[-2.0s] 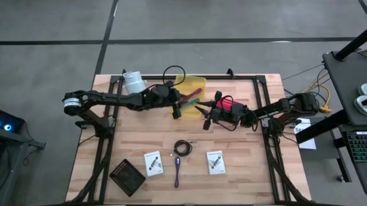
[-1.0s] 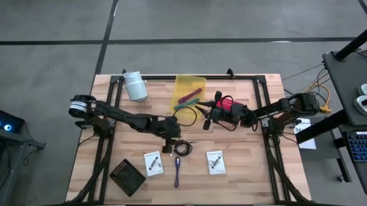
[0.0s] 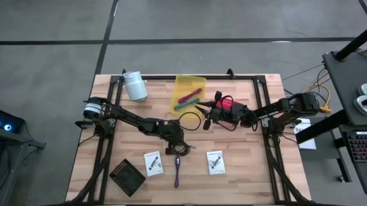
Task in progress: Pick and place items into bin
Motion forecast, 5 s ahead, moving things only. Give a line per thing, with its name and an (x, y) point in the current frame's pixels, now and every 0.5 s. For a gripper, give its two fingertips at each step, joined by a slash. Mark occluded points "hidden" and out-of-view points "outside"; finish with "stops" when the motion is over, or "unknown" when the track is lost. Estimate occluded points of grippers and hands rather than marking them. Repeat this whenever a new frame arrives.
coiled black cable: (182, 149) (183, 132) (185, 106) (184, 94) (185, 98) (188, 106) stops
robot's left gripper: (182, 141)/(182, 141) (183, 123)/(183, 124) (182, 98)/(183, 98) (178, 85)/(180, 87) (182, 87)/(184, 92) (183, 93)/(184, 100) (185, 128)/(184, 136) (181, 156)/(176, 163) (180, 164)/(174, 170) (182, 168)/(177, 172) (183, 169)/(178, 173)

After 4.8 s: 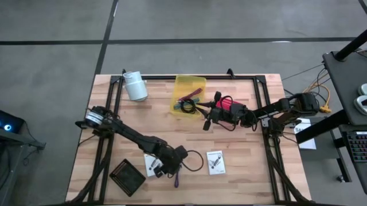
purple hand tool: (177, 172) (180, 172) (182, 170) (184, 155) (186, 131) (187, 100) (186, 89) stops
robot's left gripper: (182, 168)/(176, 173) (185, 168)/(179, 173) (185, 166)/(182, 168) (183, 162)/(183, 162) (185, 128)/(185, 128) (185, 97)/(185, 97) (184, 84)/(184, 87) (177, 93)/(177, 98) (174, 127)/(174, 132) (171, 139)/(174, 142) (169, 143)/(173, 144)

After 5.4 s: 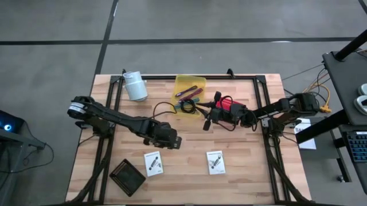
white product box: (153, 164) (153, 164) (153, 164) (153, 164) (153, 164) (153, 164) (151, 162) hidden hidden hidden (139, 175)
robot's left gripper: (169, 146)/(174, 147) (169, 148)/(174, 148) (167, 154)/(173, 155) (164, 165)/(170, 166) (163, 167)/(169, 167) (161, 167)/(167, 168) (158, 166)/(163, 167) (158, 163)/(160, 164) (163, 167)/(163, 167) (161, 170)/(161, 170) (148, 180)/(148, 180)

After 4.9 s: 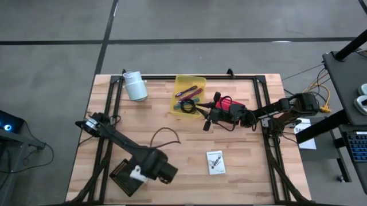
white product box: (142, 172) (127, 188) (132, 182) (138, 176) (144, 170) (135, 172) (129, 174) stops
robot's left gripper: (150, 176)/(150, 176) (137, 188)/(137, 188) (137, 182)/(137, 182) (136, 172)/(136, 172) (133, 177)/(133, 177) (121, 175)/(121, 175) (118, 178)/(118, 178) (119, 180)/(119, 180) (121, 180)/(120, 182) (123, 174)/(119, 180) (143, 156)/(141, 163)

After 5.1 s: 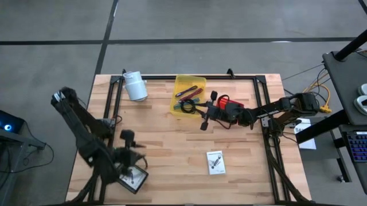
robot's left gripper: (145, 148)/(145, 156) (149, 114)/(151, 122) (149, 114)/(150, 117) stops
robot's right gripper: (191, 106)/(192, 105) (190, 116)/(191, 115) (188, 127)/(188, 120) (198, 142)/(198, 135) (196, 147)/(199, 142) (198, 148)/(202, 146) (204, 155)/(210, 153) (203, 164)/(209, 162) (206, 165)/(212, 163) (208, 167)/(212, 165) (208, 164)/(208, 164)

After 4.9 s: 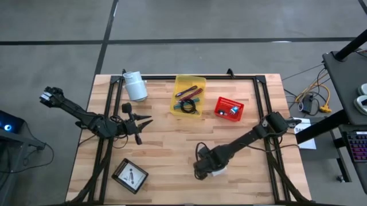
white product box: (216, 164) (209, 147) (196, 124) (184, 142) (188, 166) (186, 163) (186, 163) (186, 163) (186, 163) (182, 158) (166, 157)
robot's left gripper: (150, 116)/(151, 118) (150, 116)/(151, 118) (155, 128)/(156, 131) (161, 131)/(161, 134) (163, 147)/(160, 156) (176, 146)/(174, 155) (179, 151)/(177, 160) (181, 150)/(178, 159) (181, 152)/(181, 153) (176, 151)/(176, 152) (159, 150)/(159, 151)
robot's right gripper: (209, 167)/(209, 166) (201, 154)/(201, 154) (195, 131)/(195, 131) (183, 153)/(183, 153) (193, 171)/(193, 171) (192, 170)/(192, 170) (191, 168)/(191, 168) (191, 167)/(191, 167) (191, 167)/(191, 167) (189, 163)/(186, 160) (190, 162)/(186, 158)

